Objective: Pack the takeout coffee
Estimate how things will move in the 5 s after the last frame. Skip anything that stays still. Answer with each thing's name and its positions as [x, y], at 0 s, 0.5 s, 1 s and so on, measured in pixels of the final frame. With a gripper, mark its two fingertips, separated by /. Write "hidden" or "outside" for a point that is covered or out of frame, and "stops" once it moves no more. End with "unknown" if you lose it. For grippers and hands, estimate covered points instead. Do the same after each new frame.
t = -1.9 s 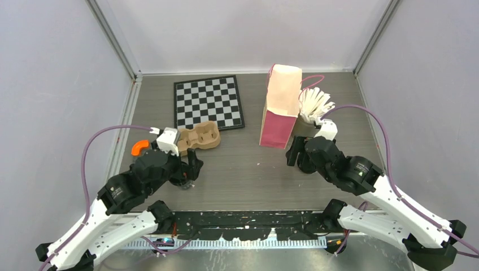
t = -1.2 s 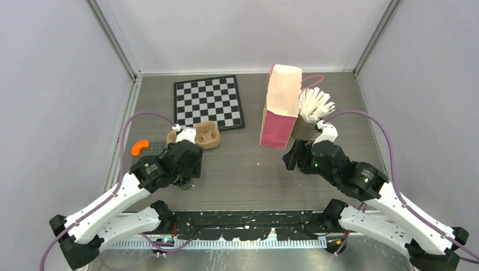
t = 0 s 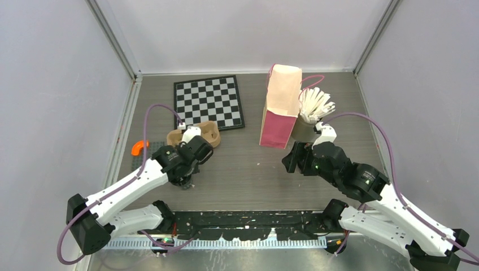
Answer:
dark coffee cup: [192, 173] [192, 173] [192, 173] [192, 173] [192, 173] [192, 171] [193, 165] [194, 159] [212, 162] hidden hidden
robot's left gripper: [186, 165]/[191, 165] [190, 166]/[190, 166] [192, 167]/[193, 167] [194, 167]/[194, 167] [195, 165]/[196, 165] [193, 163]/[194, 163] [190, 159]/[191, 159] [190, 151]/[191, 151] [211, 153]/[212, 153] [239, 158]/[239, 159] [253, 171]/[254, 172]
robot's right gripper: [283, 160]/[304, 160] [284, 161]/[305, 161] [284, 162]/[305, 162] [278, 162]/[298, 161] [260, 162]/[278, 161] [247, 165]/[263, 164] [242, 162]/[258, 160] [236, 157]/[252, 153] [265, 144]/[282, 142] [294, 146]/[312, 145] [297, 150]/[316, 151]

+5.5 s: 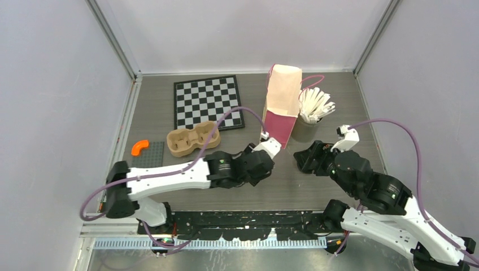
robot's left gripper: [249, 163]/[258, 172] [216, 155]/[234, 164] [206, 158]/[223, 170] stops
robot's right gripper: [294, 154]/[313, 155] [296, 156]/[305, 156] [301, 159]/[306, 159] [299, 160]/[304, 161] [300, 160]/[300, 160] [300, 160]/[303, 161] [297, 160]/[301, 160] stops

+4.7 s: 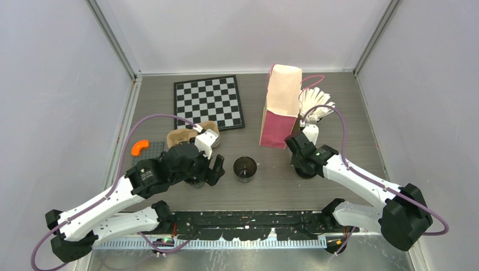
robot's right gripper: [298, 160]/[298, 160] [298, 160]/[299, 160] [300, 159]/[302, 160] [317, 157]/[322, 160] [318, 161]/[323, 163] [318, 162]/[323, 164] [318, 163]/[322, 165] stops

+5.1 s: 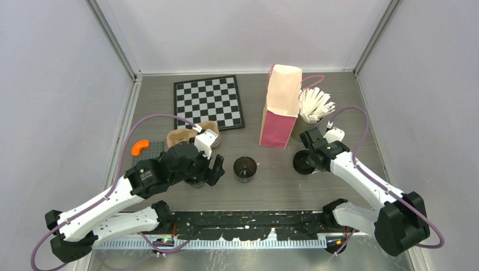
black cup lid: [304, 162] [303, 160] [292, 159] [274, 162] [268, 159] [262, 157] [248, 148] [234, 137] [230, 139] [231, 145] [233, 151]
robot's left gripper: [208, 159]/[224, 171] [208, 159]/[224, 171] [215, 157]/[231, 167] [237, 154]/[252, 160] [243, 156]/[255, 160] [250, 158]/[251, 159] [242, 156]/[242, 156] [223, 142]/[224, 142] [221, 139]/[221, 138] [223, 143]/[223, 143] [236, 156]/[236, 156]
robot's right gripper: [318, 163]/[318, 163] [319, 164]/[319, 164] [307, 161]/[308, 161] [283, 158]/[283, 158] [278, 156]/[278, 156] [275, 155]/[275, 155] [266, 155]/[277, 155] [258, 145]/[270, 136] [250, 154]/[261, 136] [240, 152]/[248, 129] [236, 157]/[243, 129]

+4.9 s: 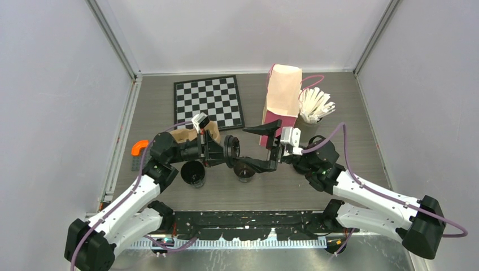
black cup lid: [232, 150] [237, 151] [240, 150] [241, 146] [241, 141] [241, 141] [241, 144] [241, 145] [242, 143] [242, 142] [247, 143]
robot's left gripper: [236, 156]/[236, 155] [236, 156]/[236, 156] [237, 154]/[237, 153] [238, 146]/[238, 145] [237, 144]/[237, 144] [237, 145]/[237, 144] [237, 146]/[237, 146] [237, 150]/[237, 150] [237, 151]/[237, 150] [237, 150]/[237, 150] [225, 152]/[232, 145]
robot's right gripper: [236, 157]/[242, 129] [239, 164]/[242, 136] [239, 165]/[242, 136] [239, 157]/[245, 130] [237, 155]/[245, 129] [238, 155]/[246, 128] [239, 157]/[247, 129] [239, 160]/[246, 132] [238, 158]/[245, 131] [238, 157]/[244, 132] [245, 151]/[255, 131]

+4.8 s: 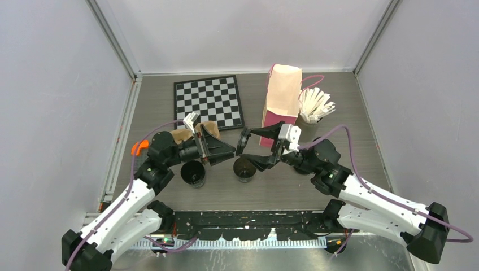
black cup lid: [243, 141] [254, 146] [262, 155] [252, 162] [246, 166] stops
robot's left gripper: [233, 154]/[234, 147] [204, 154]/[220, 149] [193, 155]/[208, 149] [176, 159]/[195, 157] stops
robot's right gripper: [241, 152]/[249, 130] [251, 144]/[266, 134] [257, 159]/[276, 154] [241, 164]/[260, 157] [237, 166]/[255, 157] [238, 169]/[255, 159] stops

